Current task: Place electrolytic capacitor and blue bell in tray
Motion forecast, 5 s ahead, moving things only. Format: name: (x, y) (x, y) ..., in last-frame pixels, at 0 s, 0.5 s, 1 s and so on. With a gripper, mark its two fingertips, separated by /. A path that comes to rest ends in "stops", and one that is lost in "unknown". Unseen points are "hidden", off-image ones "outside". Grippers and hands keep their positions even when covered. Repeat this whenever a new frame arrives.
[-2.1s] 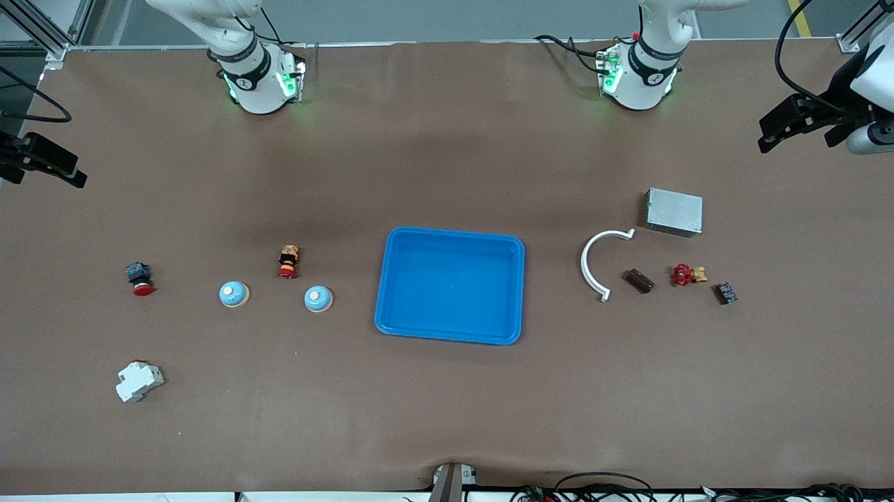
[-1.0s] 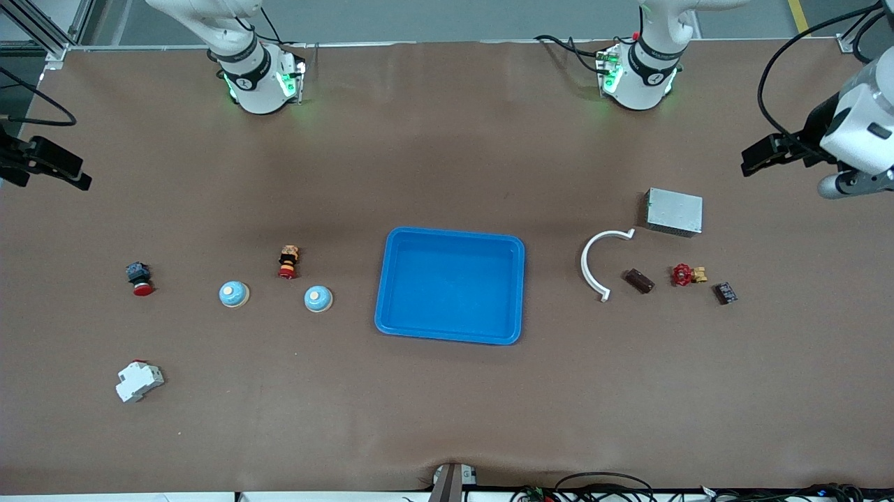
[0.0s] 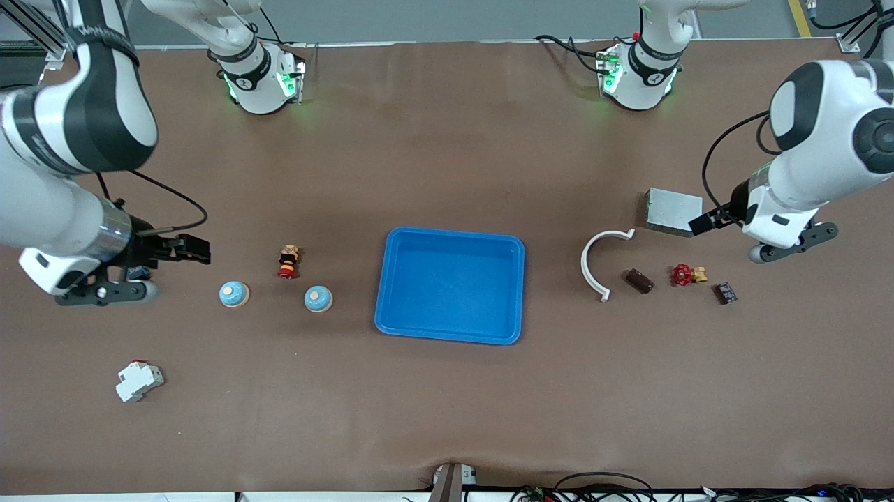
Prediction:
dark brown electrolytic capacitor: (640, 280) (640, 280) (640, 280) (640, 280) (640, 280) (625, 278) (597, 275) (569, 271) (518, 270) (490, 273) (490, 273)
robot's left gripper: (695, 230)/(736, 214) (672, 245)/(705, 224) (657, 265)/(681, 240) (644, 280)/(663, 256) (628, 287)/(644, 267) (633, 283)/(639, 275) (629, 285)/(635, 275) (568, 274)/(574, 264) (509, 270)/(514, 260) (483, 273)/(488, 263) (482, 278)/(491, 260)
robot's right gripper: (159, 263)/(207, 259) (220, 293)/(264, 286) (247, 297)/(287, 296) (281, 299)/(320, 300) (285, 308)/(322, 307) (288, 305)/(325, 302) (299, 298)/(334, 295) (300, 297)/(335, 294) (300, 297)/(335, 294) stops

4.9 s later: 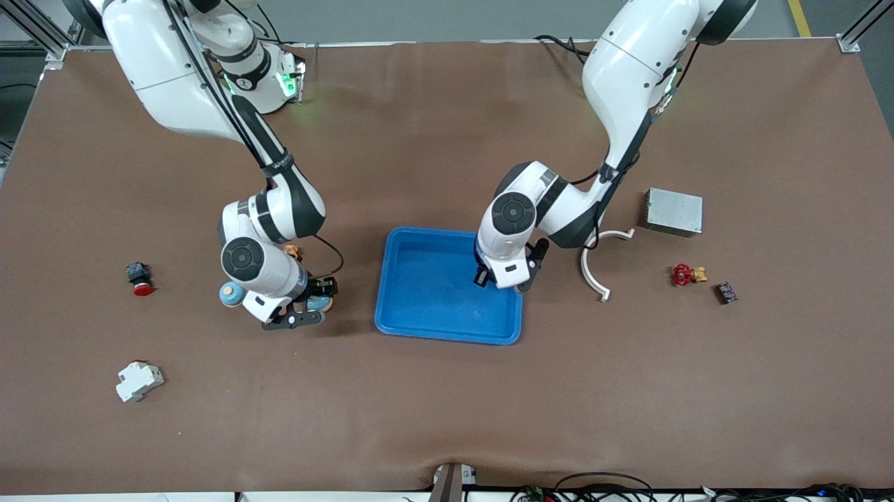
light blue bell: (319, 298) (337, 285) (384, 268) (409, 262) (418, 264) stops
black electrolytic capacitor: (725, 293) (725, 293) (725, 293) hidden hidden (725, 293) (725, 293) (725, 293) (730, 291) (687, 295) (629, 301)
robot's left gripper: (482, 275)/(489, 261) (496, 295)/(512, 262) (575, 302)/(595, 266) (641, 296)/(664, 263) (687, 286)/(715, 258) (705, 294)/(732, 270) (716, 296)/(743, 276) (717, 296)/(738, 282) (723, 292)/(734, 285) (712, 283)/(723, 275) (654, 290)/(662, 278)
robot's right gripper: (305, 298)/(329, 294) (324, 280)/(350, 279) (374, 258)/(400, 262) (397, 253)/(422, 257) (405, 253)/(430, 257) (407, 256)/(430, 259) (408, 259)/(432, 262) (406, 259)/(435, 263) (393, 231)/(432, 235) (316, 182)/(363, 180) (209, 204)/(255, 189)

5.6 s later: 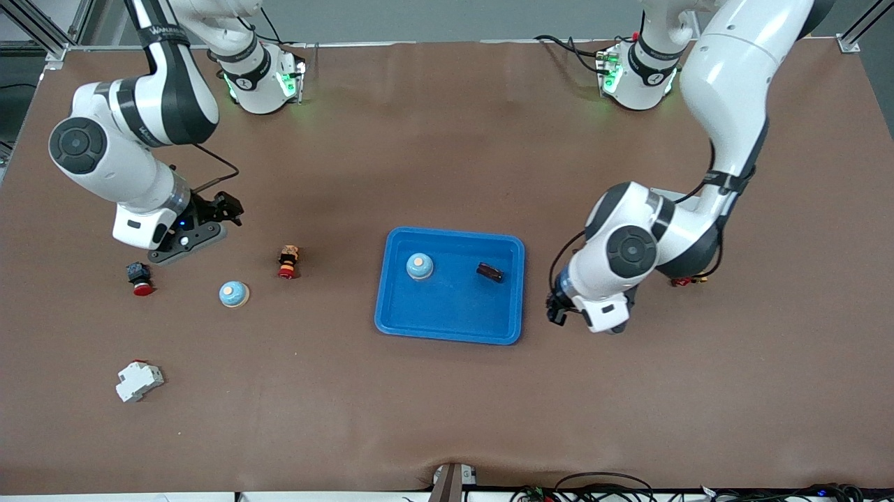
light blue bell: (233, 294) (233, 294) (233, 294) (233, 294) (233, 294) (233, 294) (233, 294) (245, 292) (275, 285) (306, 279) (335, 277)
black electrolytic capacitor: (557, 308) (512, 312) (494, 311) stops
robot's left gripper: (551, 307)/(556, 294) (499, 319)/(502, 306) (485, 310)/(489, 298) (490, 331)/(499, 300) (565, 338)/(588, 303) (680, 311)/(720, 282) (781, 250)/(838, 232) (809, 211)/(871, 194) (802, 179)/(860, 167) (792, 175)/(850, 165) (791, 166)/(850, 156)
robot's right gripper: (196, 242)/(236, 223) (193, 264)/(230, 245) (205, 280)/(239, 262) (212, 292)/(245, 273) (216, 298)/(248, 279) (219, 300)/(250, 281) (220, 301)/(243, 288) (220, 301)/(243, 287) (214, 288)/(239, 276) (256, 280)/(285, 274) (329, 269)/(358, 269)

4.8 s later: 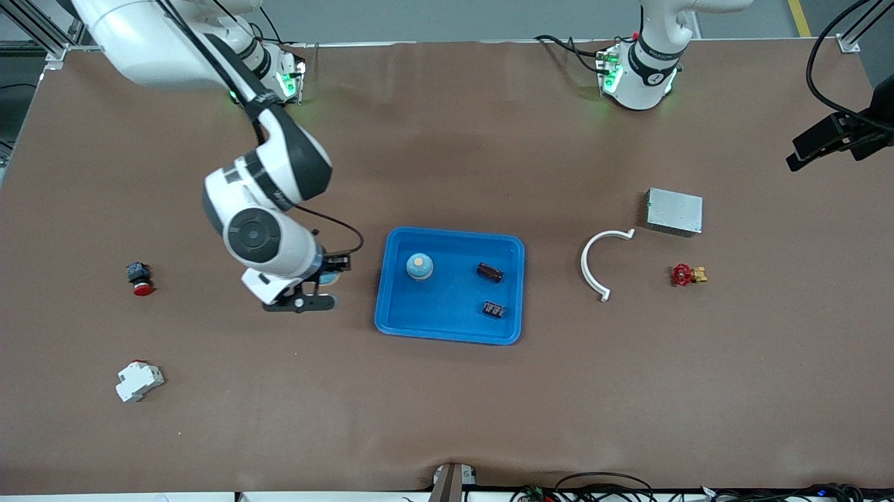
light blue bell: (326, 275) (353, 282) (381, 289) (401, 295) (409, 297) stops
robot's left gripper: (792, 166)/(850, 156) (786, 166)/(844, 156) (778, 165)/(837, 157) (768, 166)/(827, 158) (765, 167)/(824, 160) (764, 167)/(823, 160) (754, 172)/(812, 166) stops
robot's right gripper: (308, 269)/(338, 267) (357, 280)/(386, 281) (381, 282)/(409, 284) (388, 289)/(415, 292) (397, 291)/(423, 293) (396, 294)/(421, 296) (398, 294)/(423, 296) (396, 294)/(427, 297) (391, 289)/(428, 292) (371, 252)/(413, 255) (330, 200)/(376, 204)

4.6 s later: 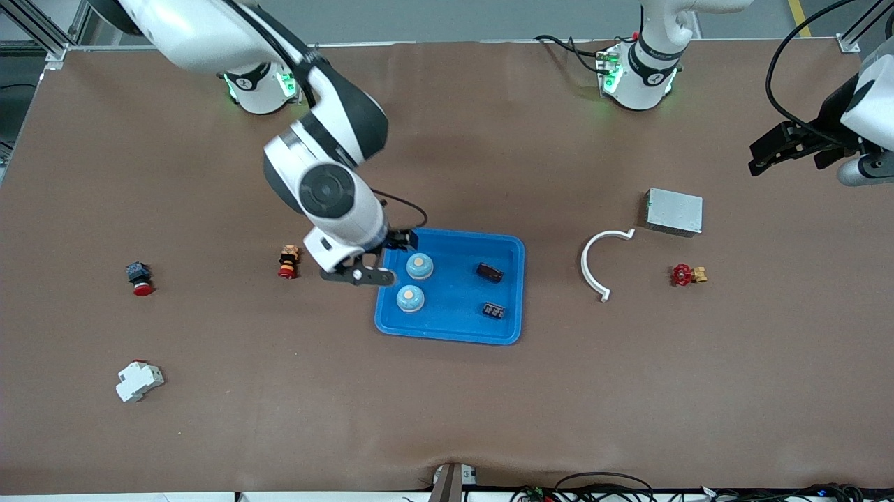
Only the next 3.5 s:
robot's right gripper: (360, 242)/(403, 245) (323, 191)/(369, 195) (233, 167)/(284, 168) (112, 177)/(162, 179) (67, 177)/(118, 179) (65, 172)/(116, 174) (59, 172)/(112, 174) (39, 170)/(94, 172)

